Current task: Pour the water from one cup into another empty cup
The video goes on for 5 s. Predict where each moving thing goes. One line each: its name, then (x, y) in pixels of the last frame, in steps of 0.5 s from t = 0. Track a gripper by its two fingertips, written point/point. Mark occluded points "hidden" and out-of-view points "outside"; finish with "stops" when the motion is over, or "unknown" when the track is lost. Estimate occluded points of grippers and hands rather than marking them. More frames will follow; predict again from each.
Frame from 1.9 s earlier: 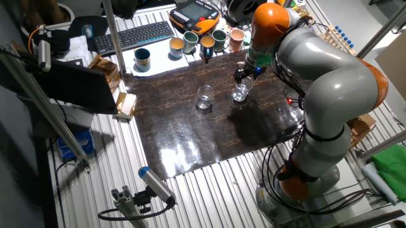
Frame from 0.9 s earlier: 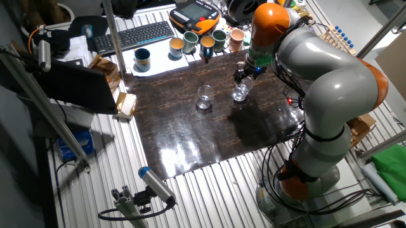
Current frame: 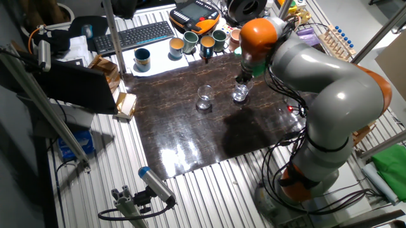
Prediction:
gripper: (242, 82)/(247, 80) (244, 81)/(244, 81) (244, 82)/(244, 82) (244, 82)/(244, 82) (238, 82)/(244, 81) (232, 81)/(243, 80) (232, 82)/(243, 80) (232, 82)/(242, 79) (230, 85)/(240, 81) (229, 87)/(238, 83) (229, 88)/(237, 84)

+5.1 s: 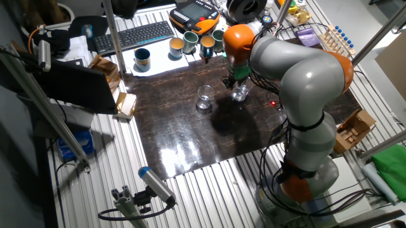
clear glass mug: (242, 89) (242, 88) (242, 88) (241, 88) (240, 88) (240, 88) (241, 88) (241, 88) (245, 85) (251, 80) (252, 80)
gripper: (229, 88)/(237, 84) (231, 88)/(236, 85) (232, 87)/(235, 86) (233, 86)/(234, 86) (234, 86)/(234, 85) (234, 85)/(234, 85) (234, 85)/(234, 85) (234, 85)/(234, 85) (236, 83)/(236, 83) (243, 78)/(243, 78) (245, 75)/(245, 75)

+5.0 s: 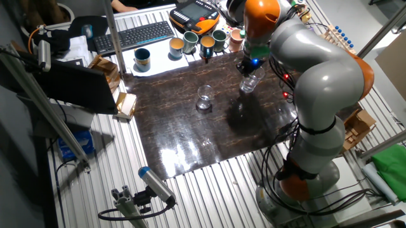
clear glass mug: (252, 80) (251, 79) (248, 80) (243, 81) (239, 82) (236, 83) (237, 82) (233, 81) (230, 80) (222, 83) (215, 86)
gripper: (245, 75)/(245, 75) (245, 75)/(245, 75) (242, 75)/(242, 75) (232, 77)/(233, 77) (229, 79)/(230, 79) (229, 79)/(230, 79) (229, 79)/(230, 78) (229, 78)/(229, 78) (221, 75)/(222, 75) (212, 76)/(213, 76) (205, 80)/(206, 80)

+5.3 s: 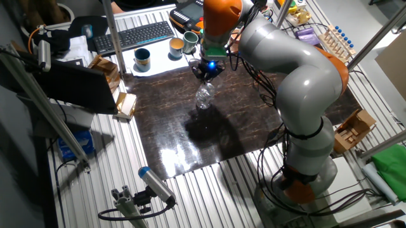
clear glass mug: (210, 87) (210, 87) (211, 87) (209, 88) (202, 88) (197, 89) (195, 91) (192, 92) stops
gripper: (203, 82)/(204, 82) (203, 83)/(204, 83) (204, 82)/(205, 82) (204, 83)/(205, 83) (201, 82)/(201, 82) (193, 81)/(194, 81) (191, 82)/(191, 82) (190, 83)/(191, 83) (190, 85)/(191, 85) stops

